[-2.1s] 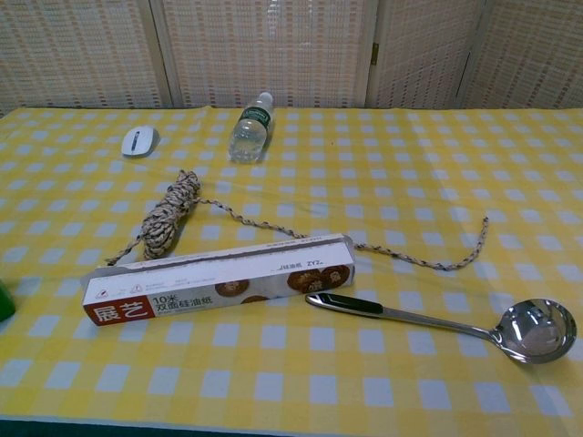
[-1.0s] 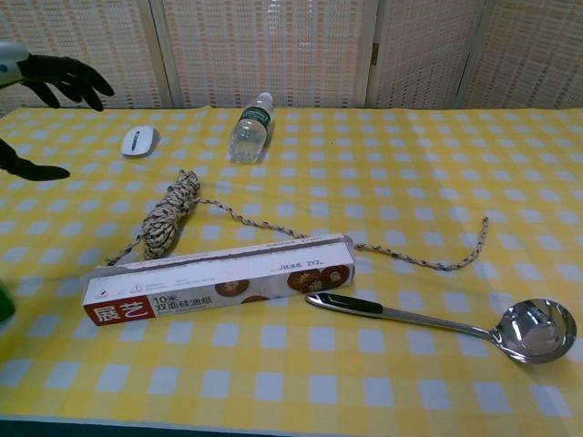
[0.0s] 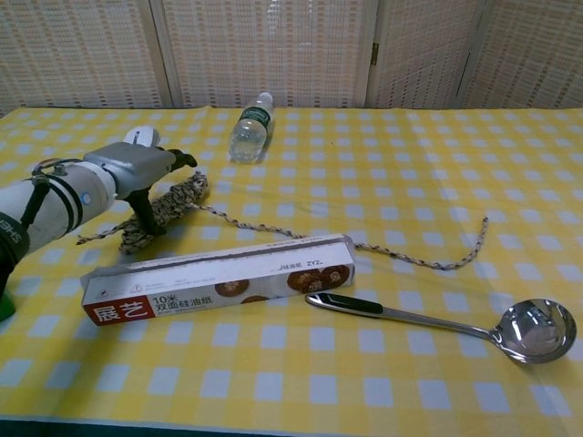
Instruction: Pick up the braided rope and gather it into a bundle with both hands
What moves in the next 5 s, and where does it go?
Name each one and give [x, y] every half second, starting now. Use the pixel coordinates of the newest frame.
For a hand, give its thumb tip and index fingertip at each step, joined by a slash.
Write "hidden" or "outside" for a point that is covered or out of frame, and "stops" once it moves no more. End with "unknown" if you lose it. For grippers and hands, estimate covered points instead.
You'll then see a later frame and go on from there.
braided rope: [178, 212] [175, 210] [179, 208] [189, 185] [207, 175] [203, 179] [201, 184] [198, 187] [195, 189] stops
left robot hand: [164, 232]/[196, 165] [144, 229]/[167, 177] [152, 221]/[162, 194] [169, 196]/[175, 168] [187, 187]/[192, 157] [182, 190]/[188, 160] [180, 196]/[187, 167] [179, 200]/[185, 170] [176, 202]/[182, 173] stops
right robot hand: outside outside outside outside [581, 178]/[576, 149] [512, 223]/[488, 206] [498, 251]/[470, 226] [489, 261]/[469, 237] [479, 258]/[468, 245] [475, 253]/[470, 248] [472, 246]/[468, 243]

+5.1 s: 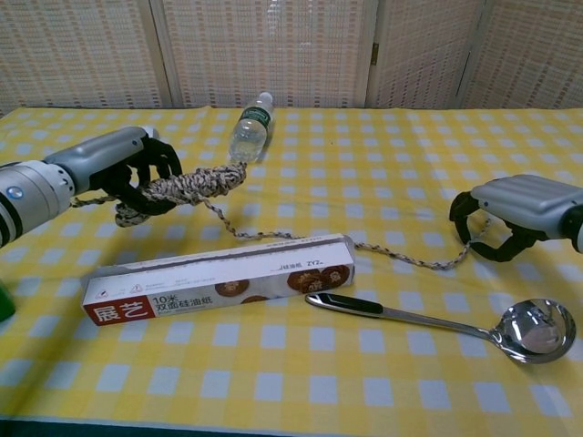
braided rope: [193, 191] [224, 161] [280, 156] [303, 163] [289, 147] [236, 67] [204, 38] [233, 51] [255, 100] [240, 139] [221, 129]
left robot hand: [175, 204]/[180, 176] [203, 175]/[209, 142] [260, 170]/[268, 133] [293, 178]/[297, 141] [286, 159]/[277, 130] [233, 75]/[214, 61] [210, 22]/[193, 9] [232, 52]/[219, 16] [243, 117]/[246, 73] [228, 158]/[232, 123] [212, 144]/[207, 116]
right robot hand: [471, 244]/[467, 242] [456, 203]/[453, 200] [386, 112]/[382, 109] [326, 32]/[318, 30] [316, 0]/[307, 0] [401, 57]/[386, 57] [407, 130]/[396, 131] [359, 95]/[354, 102] [303, 25]/[301, 36] [278, 2]/[273, 15] [290, 35]/[286, 51]

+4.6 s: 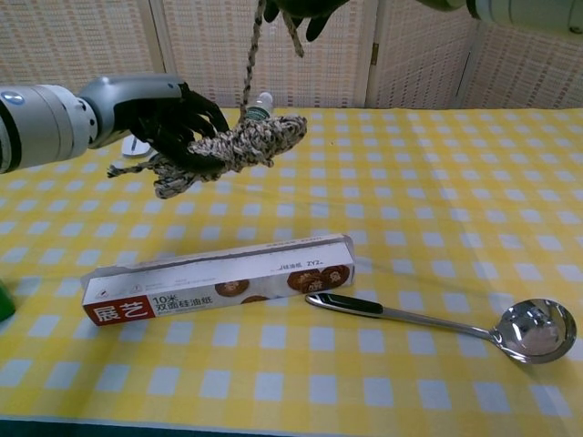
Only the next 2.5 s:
braided rope: [235, 146] [218, 125] [210, 57] [206, 52] [189, 71] [179, 76]
left robot hand: [224, 165]/[227, 132] [210, 139]/[202, 112] [203, 67]/[189, 38] [204, 60]/[193, 23] [179, 83]/[175, 46] [172, 88]/[167, 50]
right robot hand: [274, 0]/[269, 14] [294, 44]/[291, 60] [329, 111]/[325, 123] [322, 114]/[312, 38] [498, 119]/[475, 27] outside

